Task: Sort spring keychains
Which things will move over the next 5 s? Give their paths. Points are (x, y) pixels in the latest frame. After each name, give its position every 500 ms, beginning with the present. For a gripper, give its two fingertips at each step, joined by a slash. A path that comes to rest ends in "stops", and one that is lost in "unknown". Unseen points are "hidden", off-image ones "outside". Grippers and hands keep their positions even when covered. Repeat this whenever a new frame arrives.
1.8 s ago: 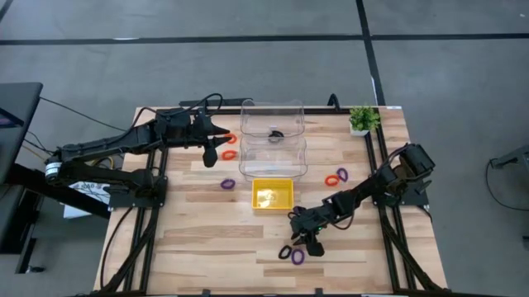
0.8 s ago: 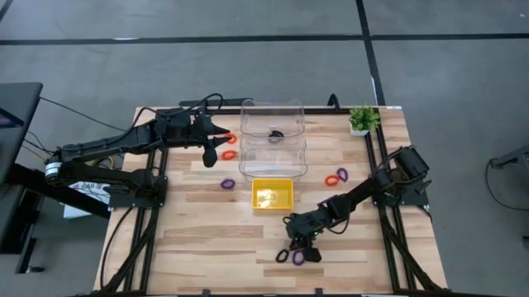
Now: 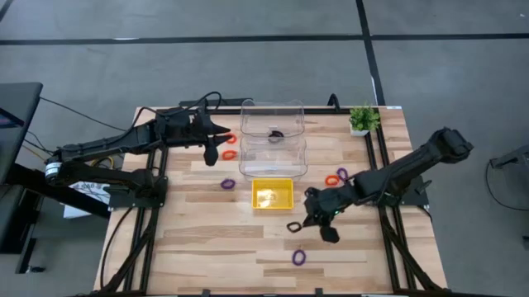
black spring keychain: (294, 227) (302, 196) (288, 163) (285, 162) (283, 161) (279, 160) (273, 160) (271, 163) (271, 163) (271, 157) (270, 152)
robot's left gripper: (230, 130)/(232, 135) (234, 128)/(236, 132) (263, 146)/(264, 149) (274, 154)/(275, 156) (275, 156)/(276, 157) (275, 158)/(276, 160) (275, 161)/(275, 162) (275, 162)/(275, 163) (275, 161)/(275, 162) (275, 160)/(275, 161) (274, 155)/(275, 155)
robot's right gripper: (304, 226)/(303, 226) (311, 196)/(311, 196) (297, 162)/(297, 162) (294, 160)/(294, 160) (292, 158)/(292, 158) (291, 157)/(291, 157) (281, 158)/(281, 158) (282, 160)/(282, 160) (282, 160)/(282, 160) (281, 162)/(282, 158) (282, 163)/(282, 155)

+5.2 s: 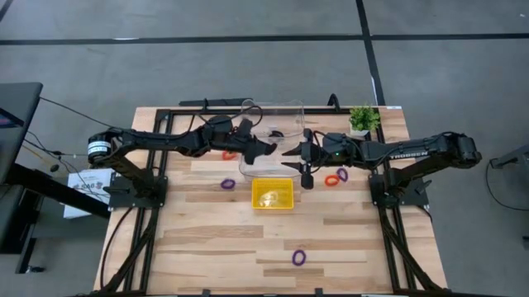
black spring keychain: (270, 149) (267, 134) (260, 124) (270, 130) (277, 134) stops
robot's left gripper: (274, 148)/(275, 149) (271, 132)/(272, 133) (260, 118)/(261, 119) (260, 118)/(261, 120) (257, 118)/(258, 120) (262, 127)/(263, 129) (258, 138)/(258, 141) (256, 150)/(256, 152) (256, 154)/(256, 156) (256, 152)/(256, 155) (253, 157)/(253, 160)
robot's right gripper: (282, 163)/(282, 156) (288, 167)/(288, 160) (292, 174)/(291, 168) (292, 174)/(292, 167) (291, 170)/(290, 164) (291, 173)/(290, 167) (290, 173)/(290, 167) (288, 170)/(288, 164) (303, 189)/(303, 184) (320, 218)/(317, 213) (311, 231)/(308, 226)

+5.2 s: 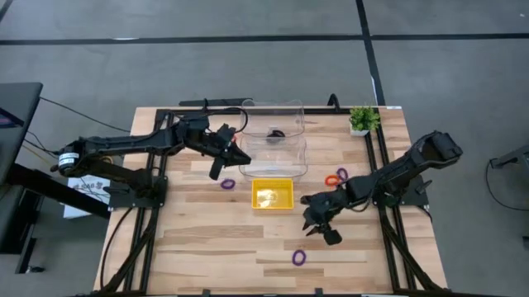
robot's left gripper: (251, 160)/(250, 162) (242, 159)/(241, 161) (246, 170)/(245, 172) (249, 173)/(248, 175) (250, 173)/(250, 175) stops
robot's right gripper: (306, 236)/(304, 231) (303, 251)/(301, 246) (312, 250)/(310, 246) (307, 243)/(305, 239) (305, 242)/(302, 237) (303, 245)/(300, 240) (304, 249)/(301, 244) (304, 251)/(301, 246) (304, 251)/(301, 246) (303, 252)/(300, 247) (303, 252)/(303, 251)

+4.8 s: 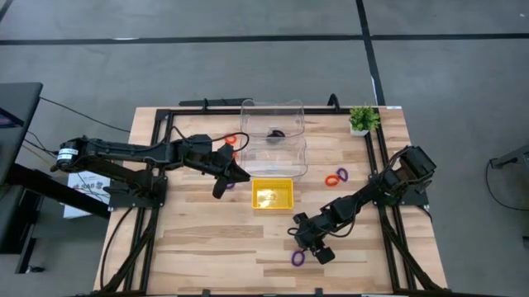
purple spring keychain: (298, 258) (300, 250) (302, 242) (295, 221) (281, 195) stops
robot's right gripper: (303, 252)/(301, 248) (305, 253)/(305, 253) (308, 250)/(308, 250) (304, 217)/(304, 217) (286, 193)/(286, 193) (281, 192)/(281, 191) (288, 189)/(288, 186) (327, 176)/(327, 175) (345, 180)/(345, 180) (339, 181)/(341, 179) (338, 182)/(340, 179)

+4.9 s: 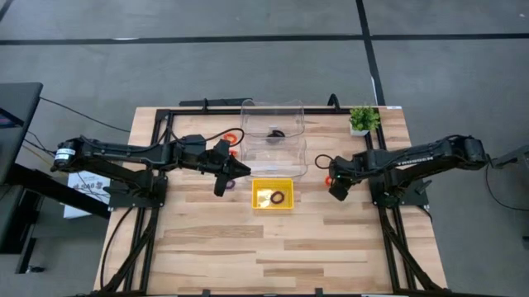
robot's left gripper: (251, 170)/(250, 173) (251, 170)/(250, 173) (251, 170)/(250, 173) (251, 170)/(250, 173) (251, 171)/(250, 174) (251, 172)/(250, 174) (243, 165)/(243, 167) (241, 156)/(241, 159) stops
robot's right gripper: (338, 182)/(340, 179) (342, 183)/(344, 180) (340, 183)/(343, 181) (343, 187)/(344, 186) (340, 192)/(340, 192) (337, 182)/(337, 182) (338, 174)/(338, 174) (342, 172)/(342, 172) (340, 172)/(344, 170) (342, 174)/(347, 172) (346, 173)/(347, 173)

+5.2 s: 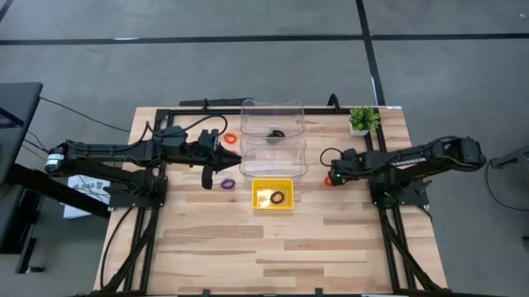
purple spring keychain: hidden hidden (308, 167) (293, 176) (278, 185) (263, 195) stops
robot's left gripper: (241, 158)/(241, 161) (241, 158)/(241, 161) (241, 160)/(241, 163) (240, 167)/(240, 169) (240, 166)/(240, 169) (240, 167)/(240, 169) (235, 176)/(236, 178) (228, 191)/(229, 193) (227, 191)/(228, 193) (226, 192)/(227, 194) (226, 185)/(227, 192)
robot's right gripper: (348, 174)/(348, 174) (343, 171)/(343, 170) (311, 165)/(311, 165) (283, 181)/(283, 180) (270, 194)/(271, 192) (270, 197)/(272, 194) (279, 188)/(280, 185) (293, 185)/(294, 182) (294, 189)/(295, 186) (294, 192)/(295, 189) (295, 195)/(297, 192)

